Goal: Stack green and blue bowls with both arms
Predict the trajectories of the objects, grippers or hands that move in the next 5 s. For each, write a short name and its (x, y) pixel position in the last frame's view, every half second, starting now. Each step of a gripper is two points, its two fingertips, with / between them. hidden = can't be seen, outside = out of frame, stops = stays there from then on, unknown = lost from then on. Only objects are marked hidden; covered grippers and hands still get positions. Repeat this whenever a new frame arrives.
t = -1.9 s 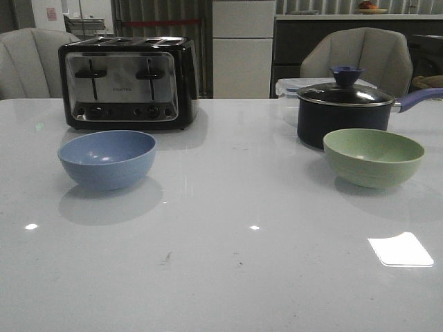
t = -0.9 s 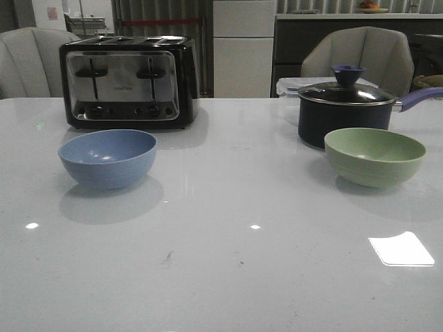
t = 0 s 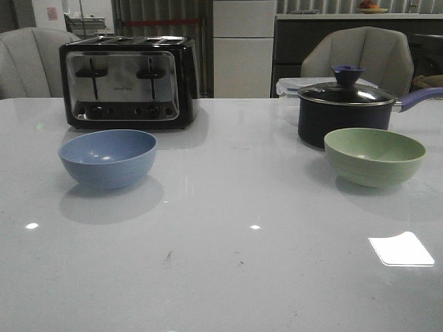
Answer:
green bowl: (374, 157) (374, 157) (376, 157) (376, 157) (379, 158) (370, 142) (269, 164) (234, 198) (231, 207) stops
robot's right gripper: outside outside outside (416, 130)/outside (408, 162)/(426, 166) (407, 132)/(420, 134) (294, 143)/(306, 142) (263, 189)/(274, 187) (256, 149)/(283, 145) (335, 77)/(366, 72) (438, 115)/outside

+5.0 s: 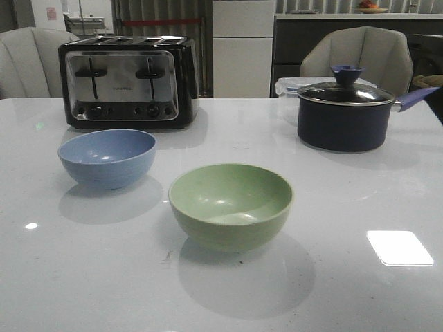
blue bowl: (107, 158) (107, 158) (107, 158) (102, 142) (95, 122) (137, 103) (203, 134) (234, 175) (232, 188) stops
robot's left gripper: outside outside (29, 131)/(70, 131) (60, 155)/(82, 155) (64, 150)/(73, 150) (77, 71)/(86, 71) (175, 104)/(183, 104) (190, 159)/(198, 159) (181, 152)/(211, 153) (119, 50)/(153, 49) outside

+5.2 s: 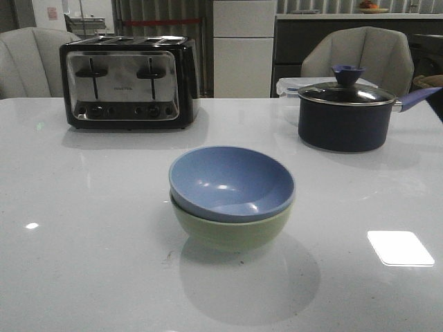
robot's right gripper: (441, 114)/outside outside outside outside outside outside outside outside outside outside outside

